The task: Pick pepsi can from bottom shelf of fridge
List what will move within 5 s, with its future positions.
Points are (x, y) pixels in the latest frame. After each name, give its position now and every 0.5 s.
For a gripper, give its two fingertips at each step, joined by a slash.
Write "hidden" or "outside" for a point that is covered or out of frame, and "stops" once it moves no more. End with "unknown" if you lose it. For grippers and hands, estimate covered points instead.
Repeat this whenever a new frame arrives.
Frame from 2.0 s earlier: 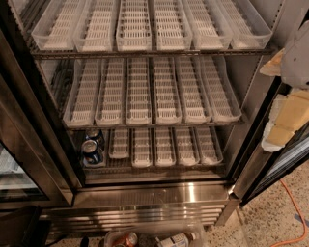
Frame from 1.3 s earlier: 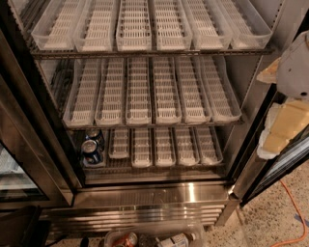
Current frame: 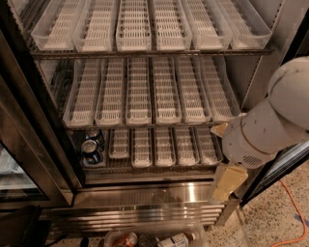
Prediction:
robot gripper: (211, 129)/(213, 202) (191, 138)/(192, 205) (174, 144)/(178, 209) (174, 146)/(175, 213) (168, 153)/(162, 217) (156, 159)/(145, 219) (141, 161)/(129, 219) (140, 161)/(126, 218) (138, 162)/(117, 217) (129, 157)/(102, 207) (121, 152)/(88, 198)

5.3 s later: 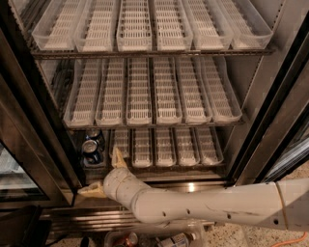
robot gripper: (116, 148)/(78, 192) (114, 147)/(76, 190) (111, 151)/(72, 192) (108, 156)/(67, 193) (109, 158)/(65, 189) (118, 158)/(74, 182) (119, 159)/(81, 175) (117, 158)/(83, 171) (113, 156)/(82, 168) (109, 153)/(81, 164) (106, 151)/(82, 160)

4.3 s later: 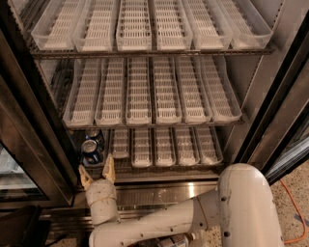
blue pepsi can: (92, 152) (92, 152) (92, 152) (92, 152) (92, 152) (92, 152) (92, 152) (92, 152) (92, 151) (93, 146) (95, 141)
dark blue soda can: (96, 139) (96, 139) (96, 139) (96, 139) (96, 139) (96, 139) (95, 139) (94, 139) (94, 139) (94, 144) (93, 148)
robot gripper: (110, 154)/(81, 166) (107, 151)/(82, 161) (106, 149)/(82, 157) (106, 146)/(81, 154) (105, 144)/(80, 152) (104, 143)/(80, 151) (103, 144)/(81, 151) (102, 144)/(81, 151) (102, 143)/(81, 150) (104, 138)/(82, 145) (106, 133)/(83, 141)

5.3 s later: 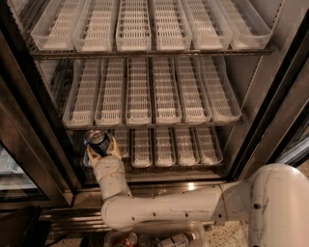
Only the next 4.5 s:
blue pepsi can: (98, 143) (107, 147) (112, 153) (119, 160) (125, 163) (130, 163) (133, 159) (129, 165) (130, 168) (133, 168)
robot gripper: (111, 136)/(88, 147) (119, 140)/(95, 151) (123, 145)/(100, 157) (130, 151)/(106, 163) (136, 154)/(111, 165) (140, 155)/(115, 165) (143, 151)/(118, 163) (139, 156)/(114, 170) (139, 158)/(115, 171) (142, 158)/(117, 169)

